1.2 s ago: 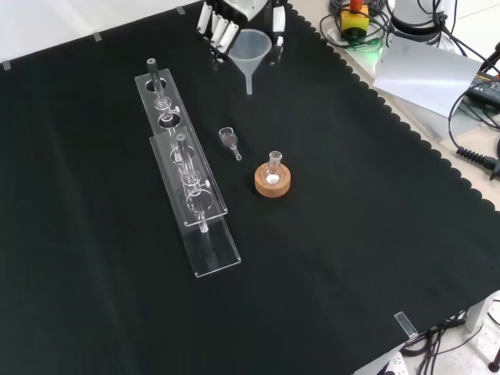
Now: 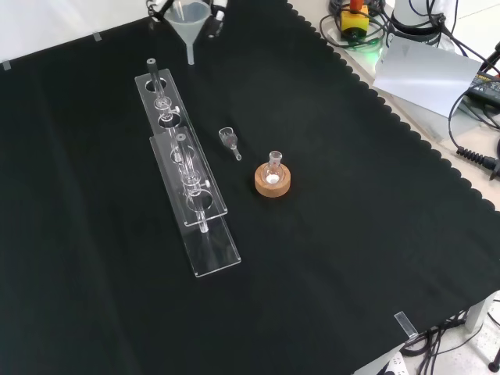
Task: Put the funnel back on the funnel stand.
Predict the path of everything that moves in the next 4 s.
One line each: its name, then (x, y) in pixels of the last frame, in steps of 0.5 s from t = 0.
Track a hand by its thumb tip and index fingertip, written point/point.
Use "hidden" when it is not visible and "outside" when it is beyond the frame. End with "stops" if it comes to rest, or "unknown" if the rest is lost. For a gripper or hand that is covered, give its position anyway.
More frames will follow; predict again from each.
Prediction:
translucent plastic funnel: (187, 23) (164, 24) (156, 34) (151, 41) (150, 49) (151, 58) (151, 66) (151, 76) (152, 77)
white five-fingered robot hand: (211, 36)/(154, 26) (187, 39)/(130, 27) (179, 48)/(122, 38) (174, 55)/(117, 45) (173, 61)/(117, 54) (175, 70)/(119, 65) (175, 74)/(116, 72) (176, 75)/(110, 77) (180, 72)/(112, 75)

